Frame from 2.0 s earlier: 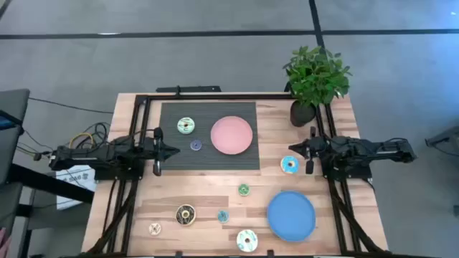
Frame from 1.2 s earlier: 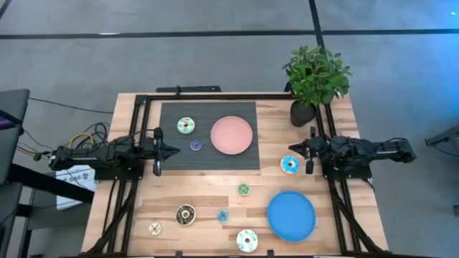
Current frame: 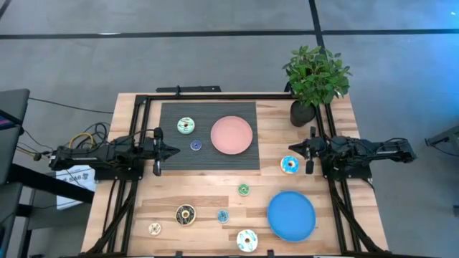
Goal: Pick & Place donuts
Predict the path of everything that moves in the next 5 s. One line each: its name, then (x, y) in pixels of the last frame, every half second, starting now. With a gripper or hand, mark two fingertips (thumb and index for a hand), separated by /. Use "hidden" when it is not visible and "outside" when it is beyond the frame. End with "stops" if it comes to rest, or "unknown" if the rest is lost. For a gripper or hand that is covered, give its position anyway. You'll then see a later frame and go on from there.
robot's left gripper: (180, 151)/(180, 151) (180, 151)/(180, 151) (180, 150)/(180, 150) (179, 146)/(179, 147) (199, 136)/(202, 145) (187, 130)/(198, 138) (173, 119)/(186, 125) (173, 117)/(184, 124) (178, 120)/(188, 127) stops

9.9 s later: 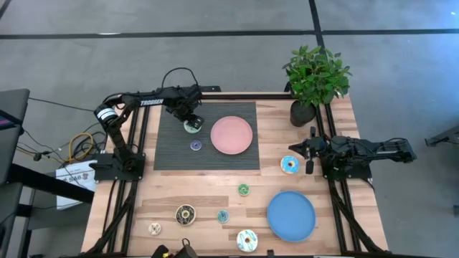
mint green striped donut: (192, 125) (194, 124) (196, 123) (203, 121) (217, 118) (229, 118) (231, 127) stops
robot's left gripper: (187, 120)/(192, 124) (188, 120)/(192, 123) (190, 122)/(194, 124) (204, 118)/(207, 120) (220, 111)/(224, 114) (225, 114)/(228, 117) (228, 123)/(231, 126) (226, 119)/(231, 123) (227, 113)/(232, 119) (226, 143)/(227, 144) (225, 164)/(225, 164)

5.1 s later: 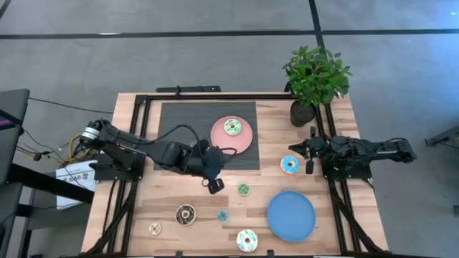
robot's left gripper: (224, 167)/(224, 167) (217, 176)/(217, 176) (200, 171)/(200, 171) (189, 167)/(189, 167) stops
robot's right gripper: (288, 148)/(288, 148) (288, 147)/(288, 147) (288, 139)/(288, 139) (299, 133)/(299, 133) (308, 142)/(311, 141) (302, 144)/(312, 142) (301, 144)/(314, 142) (300, 145)/(312, 142) (301, 145)/(309, 143) (294, 141)/(301, 140) (285, 161)/(290, 159)

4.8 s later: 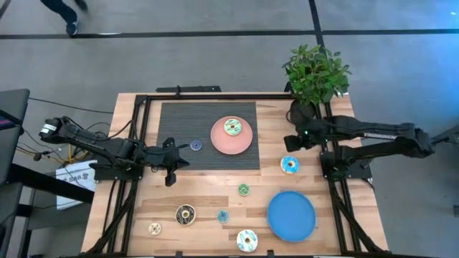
hand on the right: outside outside outside outside (82, 18)/(88, 21) (84, 30)/(91, 33) (49, 45)/(55, 47) outside outside outside outside
robot's left gripper: (190, 164)/(190, 164) (190, 164)/(190, 164) (190, 165)/(190, 165) (190, 165)/(190, 165) (190, 164)/(190, 164) (191, 164)/(191, 164) (193, 157)/(194, 160) (192, 147)/(196, 158) (184, 151)/(194, 158) (185, 175)/(198, 179) (187, 189)/(199, 194)
robot's right gripper: (288, 148)/(294, 147) (290, 187)/(295, 186) (295, 206)/(302, 205) (294, 206)/(304, 205) (294, 207)/(305, 205) (294, 206)/(307, 204) (286, 177)/(298, 175) (278, 166)/(278, 165) (290, 158)/(290, 158) (295, 156)/(295, 156) (296, 157)/(296, 157)

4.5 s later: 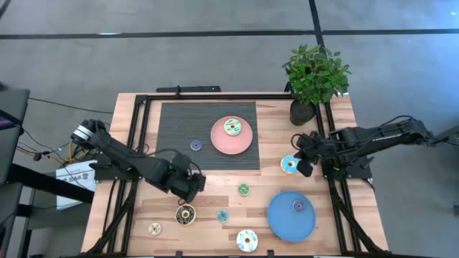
robot's left gripper: (185, 175)/(198, 179) (187, 189)/(199, 194) (189, 191)/(201, 197) (181, 202)/(192, 210) (176, 203)/(186, 212) (174, 203)/(183, 213) (176, 203)/(186, 212) (180, 204)/(189, 213) (180, 204)/(190, 213) (181, 208)/(190, 217) (182, 210)/(189, 216)

